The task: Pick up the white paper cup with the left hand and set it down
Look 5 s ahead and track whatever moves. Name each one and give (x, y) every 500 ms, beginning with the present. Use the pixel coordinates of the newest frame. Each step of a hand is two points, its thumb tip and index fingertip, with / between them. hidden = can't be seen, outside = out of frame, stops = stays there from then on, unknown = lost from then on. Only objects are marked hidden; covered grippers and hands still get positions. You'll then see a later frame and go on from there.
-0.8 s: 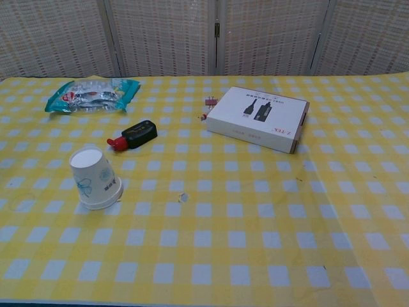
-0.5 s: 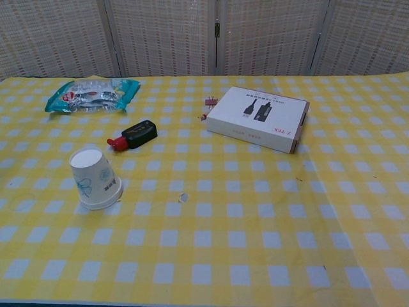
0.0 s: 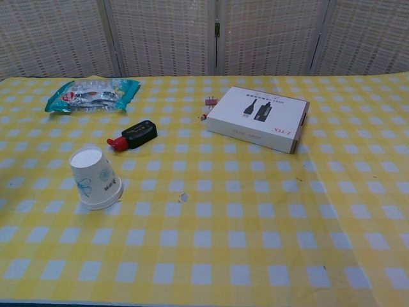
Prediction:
white paper cup with blue print: (95, 177) (95, 177) (95, 177) (95, 177) (95, 176) (96, 173) (92, 141) (82, 149) (85, 139) (57, 135) (32, 139)
white paper cup with blue print: (96, 181) (96, 181) (96, 181) (96, 181) (97, 181) (98, 178) (95, 147) (85, 155) (98, 169) (102, 172) (102, 172)
black and silver robot hand: outside (19, 159)/(69, 98) (54, 168)/(98, 125) (72, 173)/(109, 141) (75, 171)/(106, 146) (77, 166)/(105, 145) (67, 133)/(95, 109) (61, 142)/(82, 120) (63, 131)/(81, 110) (33, 128)/(51, 106) (8, 135)/(25, 111)

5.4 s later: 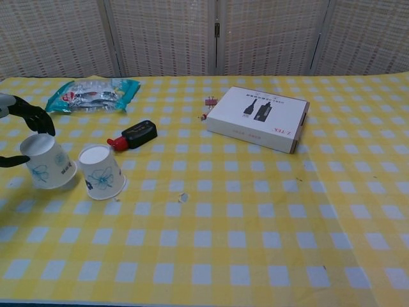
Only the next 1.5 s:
white paper cup with blue print: (48, 161) (59, 171) stops
black and silver robot hand: (29, 159)/(45, 136) (43, 168)/(59, 145) (43, 162)/(63, 141) outside

